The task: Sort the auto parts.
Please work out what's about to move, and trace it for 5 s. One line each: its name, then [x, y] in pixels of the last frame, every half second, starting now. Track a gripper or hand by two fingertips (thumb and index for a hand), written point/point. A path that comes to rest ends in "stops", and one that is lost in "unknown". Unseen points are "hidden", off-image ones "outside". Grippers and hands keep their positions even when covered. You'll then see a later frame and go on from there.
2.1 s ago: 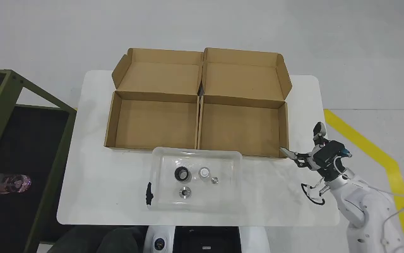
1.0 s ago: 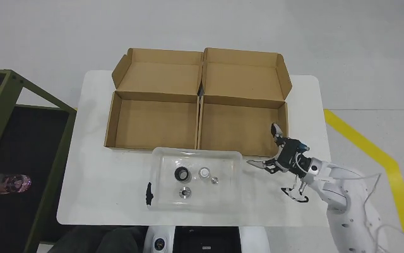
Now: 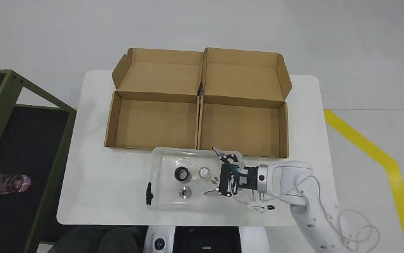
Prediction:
small white bottle: [204, 173] [204, 173] [204, 172] [203, 171] [199, 171] [198, 162] [206, 137] [213, 121] [216, 110] stops
robot's right gripper: [205, 197]/[211, 150] [198, 206]/[200, 159] [195, 191]/[198, 160] [197, 178]/[199, 163] [192, 178]/[193, 165] [190, 169]/[192, 154] [197, 144]/[200, 129] [211, 118]/[215, 106] [211, 110]/[216, 100] [209, 114]/[214, 105] [208, 118]/[216, 103]

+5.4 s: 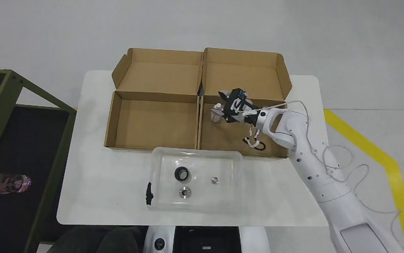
small silver metal fitting: [215, 180] [215, 180] [215, 180] hidden [215, 180] [215, 180] [215, 180] [208, 181] [198, 177] [207, 157] [216, 140]
robot's right gripper: [211, 111]/[219, 94] [209, 131]/[218, 102] [207, 170]/[209, 142] [210, 193]/[207, 163] [214, 197]/[210, 168] [215, 190]/[212, 166] [213, 187]/[210, 172] [206, 184]/[205, 178] [197, 180]/[196, 174] [199, 164]/[199, 157] [217, 138]/[218, 132]

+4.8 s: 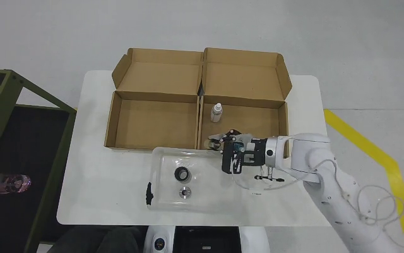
small silver metal fitting: [213, 144] [220, 134] [227, 124] hidden hidden hidden [230, 121] stops
robot's right gripper: [208, 147]/[209, 141] [220, 132]/[221, 127] [223, 126]/[224, 121] [227, 125]/[228, 121] [227, 126]/[227, 121] [226, 127]/[228, 114] [216, 136]/[218, 120] [193, 168]/[193, 148] [183, 184]/[181, 163] [181, 187]/[179, 164] [181, 188]/[178, 161]

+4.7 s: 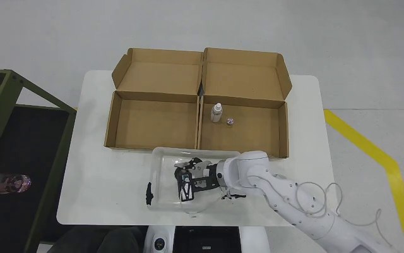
black cylindrical sleeve: [182, 175] [182, 175] [180, 174] [178, 173] [176, 173] [173, 167] [172, 150] [170, 135] [169, 119] [171, 113] hidden
white handheld controller: hidden hidden hidden hidden hidden hidden hidden hidden [20, 249] [32, 243] [42, 240]
human hand: outside outside outside outside outside outside outside outside [35, 247]/[10, 252] [47, 238]/[18, 249] [57, 234]/[28, 243]
robot's right gripper: [180, 187]/[178, 163] [181, 188]/[179, 162] [181, 186]/[178, 160] [178, 183]/[176, 165] [174, 183]/[172, 164] [171, 178]/[168, 158] [168, 161]/[167, 140] [165, 139]/[166, 119] [165, 129]/[167, 110] [169, 121]/[173, 104] [175, 119]/[179, 103]

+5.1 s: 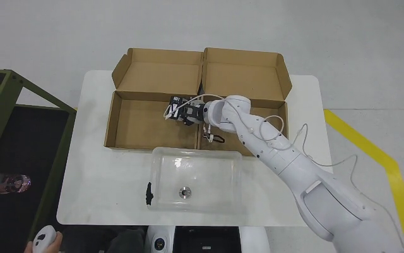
silver metal flanged ring: [185, 192] [185, 192] [185, 192] hidden hidden hidden hidden [185, 192] [183, 190] [180, 188] [177, 183]
white handheld controller: [44, 240] [44, 241] [29, 248] hidden hidden hidden hidden hidden hidden hidden hidden
human hand: [59, 233]/[30, 242] [59, 234]/[30, 244] [44, 245]/[19, 252] outside outside outside outside outside outside outside outside
robot's right gripper: [175, 118]/[179, 102] [176, 119]/[180, 101] [169, 119]/[174, 93] [166, 141]/[168, 112] [167, 179]/[164, 146] [174, 196]/[170, 166] [180, 203]/[176, 176] [184, 203]/[180, 179] [182, 201]/[178, 181] [178, 196]/[175, 184] [172, 191]/[170, 178]

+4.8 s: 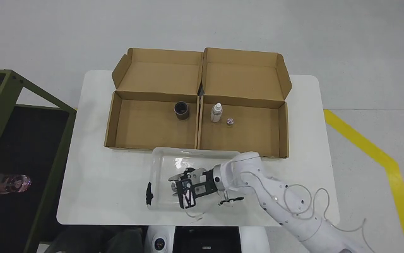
silver metal flanged ring: [178, 187] [177, 177] [176, 166] [177, 150] [177, 141] [177, 131] [177, 125] hidden hidden hidden hidden
robot's right gripper: [174, 193]/[171, 181] [169, 187]/[168, 173] [170, 175]/[169, 160] [170, 156]/[171, 142] [169, 138]/[171, 125] [169, 130]/[172, 119] [170, 132]/[171, 122] [171, 135]/[173, 125] [173, 136]/[174, 126] [171, 138]/[173, 120] [162, 132]/[164, 112]

